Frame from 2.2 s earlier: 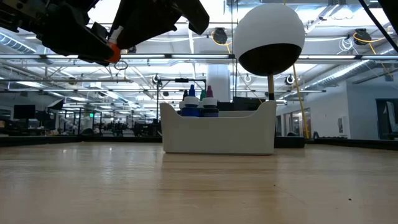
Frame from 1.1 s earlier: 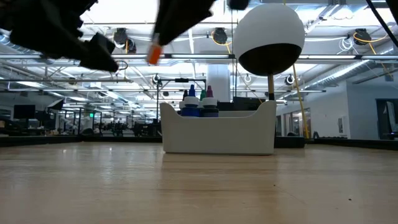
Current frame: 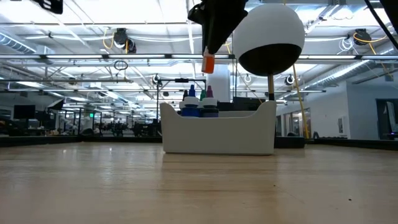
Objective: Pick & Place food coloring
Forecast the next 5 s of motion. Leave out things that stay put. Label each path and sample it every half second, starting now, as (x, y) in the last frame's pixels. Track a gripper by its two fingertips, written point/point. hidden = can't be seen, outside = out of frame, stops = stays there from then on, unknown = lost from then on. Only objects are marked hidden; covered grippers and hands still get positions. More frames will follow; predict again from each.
orange food coloring bottle: (209, 58) (216, 57) (222, 67) (239, 94) (244, 104) hidden hidden hidden hidden hidden hidden
robot's left gripper: outside (69, 19)/(69, 19) (79, 35)/(79, 35) (80, 37)/(78, 36) (80, 36)/(78, 35) (80, 36)/(78, 35) (80, 36)/(78, 35) (80, 36)/(78, 35) (80, 36)/(78, 35) (80, 36)/(78, 35) (69, 40)/(64, 37)
robot's right gripper: (212, 58)/(210, 59) (219, 57)/(217, 58) (228, 60)/(226, 60) (243, 92)/(241, 92) (244, 103)/(243, 103) (251, 118)/(249, 118) (250, 132)/(248, 132) (251, 132)/(245, 132) (257, 67)/(253, 69) outside (316, 15)/(316, 15)

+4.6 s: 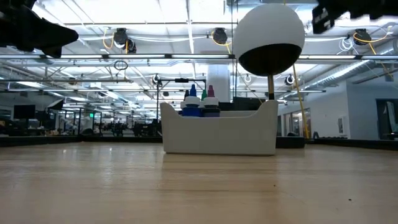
dark food coloring bottle with tan tip: hidden hidden hidden hidden hidden hidden hidden hidden hidden (111, 2) (155, 7)
robot's left gripper: (79, 35)/(76, 34) (58, 44)/(54, 41) outside outside outside outside outside outside outside (115, 12)/(101, 8) (163, 17)/(157, 13)
robot's right gripper: outside (315, 19)/(315, 19) (310, 26)/(310, 26) (310, 26)/(310, 26) (311, 31)/(311, 31) (311, 35)/(311, 35) (311, 39)/(311, 39) (311, 39)/(311, 39) (311, 38)/(311, 38) outside (222, 6)/outside

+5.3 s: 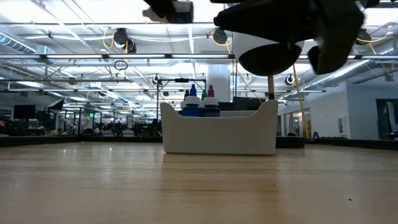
dark food coloring bottle with tan tip: (171, 12) (192, 20) (204, 25) (204, 26) (204, 25) hidden hidden hidden hidden hidden hidden
robot's left gripper: (178, 21)/(173, 19) (205, 31)/(202, 28) (210, 31)/(208, 29) (210, 34)/(205, 31) outside outside outside outside outside outside outside
robot's right gripper: (211, 23)/(210, 1) (207, 30)/(207, 11) (206, 32)/(206, 20) (207, 32)/(207, 26) outside outside outside outside outside outside outside

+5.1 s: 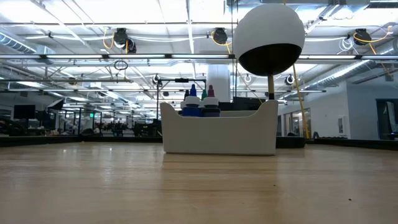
dark food coloring bottle with tan tip: hidden hidden hidden hidden hidden hidden hidden (225, 36) (227, 81) (233, 100) (237, 109)
robot's left gripper: outside outside outside outside outside outside outside (227, 35)/(226, 36) (230, 87)/(229, 87) (236, 103)/(234, 104) (238, 110)/(236, 111)

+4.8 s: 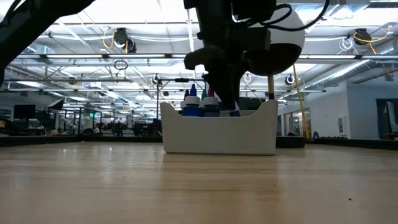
dark food coloring bottle with tan tip: (233, 109) (243, 110) hidden hidden hidden hidden hidden hidden hidden hidden hidden
robot's left gripper: (235, 109)/(232, 110) (245, 110)/(243, 111) (240, 130)/(238, 132) (243, 133)/(238, 136) (246, 114)/(239, 120) outside outside (107, 14)/(107, 14) (103, 23)/(103, 22) (90, 10)/(89, 10) (81, 22)/(81, 22)
robot's right gripper: outside outside outside outside outside outside outside outside (299, 27)/(299, 27) (305, 25)/(305, 25) (304, 46)/(304, 46)

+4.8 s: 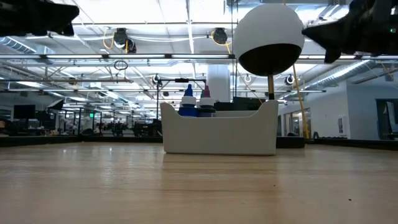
robot's left gripper: (79, 8)/(79, 8) (81, 42)/(80, 42) (78, 47)/(77, 46) (66, 80)/(65, 80) (67, 38)/(67, 38) (66, 39)/(66, 39) (67, 39)/(66, 39) (69, 41)/(68, 40) (69, 41)/(69, 41) stops
robot's right gripper: (305, 39)/(305, 39) (304, 51)/(304, 51) (307, 87)/(307, 87) (312, 65)/(312, 65) (317, 47)/(317, 47) (319, 44)/(319, 44) (319, 48)/(319, 48) (319, 41)/(319, 41) stops

